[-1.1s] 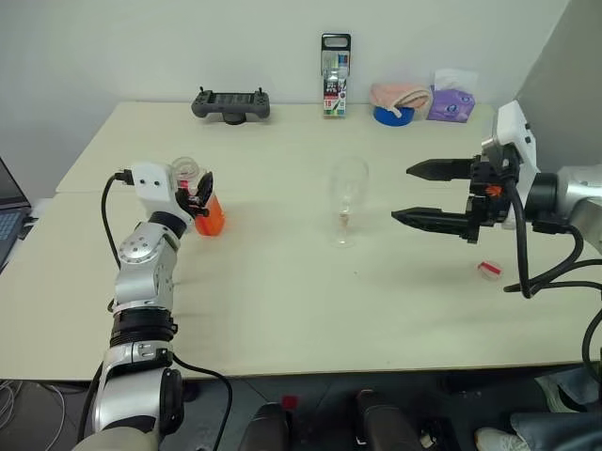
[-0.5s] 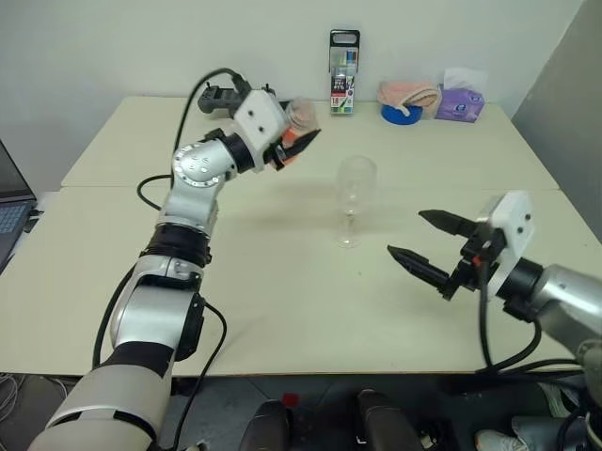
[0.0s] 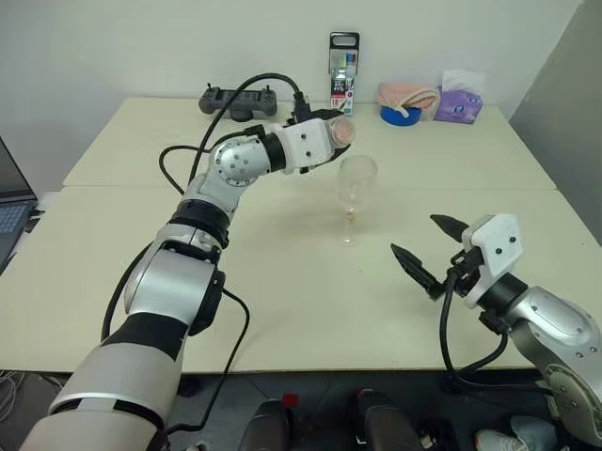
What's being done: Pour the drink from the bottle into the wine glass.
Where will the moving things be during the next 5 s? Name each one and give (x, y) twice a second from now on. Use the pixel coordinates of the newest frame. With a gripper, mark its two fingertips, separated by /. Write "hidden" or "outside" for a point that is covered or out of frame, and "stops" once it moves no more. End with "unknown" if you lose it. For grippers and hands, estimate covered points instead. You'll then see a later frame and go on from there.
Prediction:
clear bottle of orange drink: (318, 139) (320, 134) (317, 130) (318, 124) (318, 119) (319, 116) (319, 119) (309, 129) (251, 137) (237, 166) (223, 194)
left gripper: (342, 112)/(351, 144) (353, 118)/(348, 147) (352, 120)/(343, 148) (354, 118)/(342, 145) (356, 116)/(343, 141) (357, 114)/(343, 139) (355, 113)/(344, 139) (327, 101)/(334, 132) (239, 102)/(273, 117) (215, 125)/(253, 138) (192, 149)/(232, 158)
right gripper: (430, 216)/(391, 244) (432, 216)/(392, 243) (429, 217)/(391, 245) (425, 220)/(388, 248) (423, 221)/(386, 250) (421, 220)/(385, 249) (420, 208)/(384, 238) (414, 170)/(378, 205) (400, 138)/(369, 182) (380, 149)/(355, 196) (360, 161)/(341, 210)

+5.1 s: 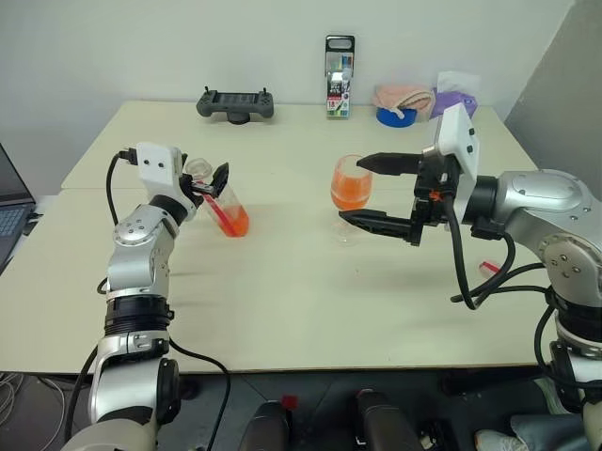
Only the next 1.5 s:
left gripper: (187, 154)/(228, 163) (198, 147)/(239, 157) (203, 139)/(242, 152) (210, 112)/(245, 137)
right gripper: (357, 163)/(339, 213) (360, 159)/(342, 209) (365, 158)/(348, 207) (376, 157)/(358, 205)

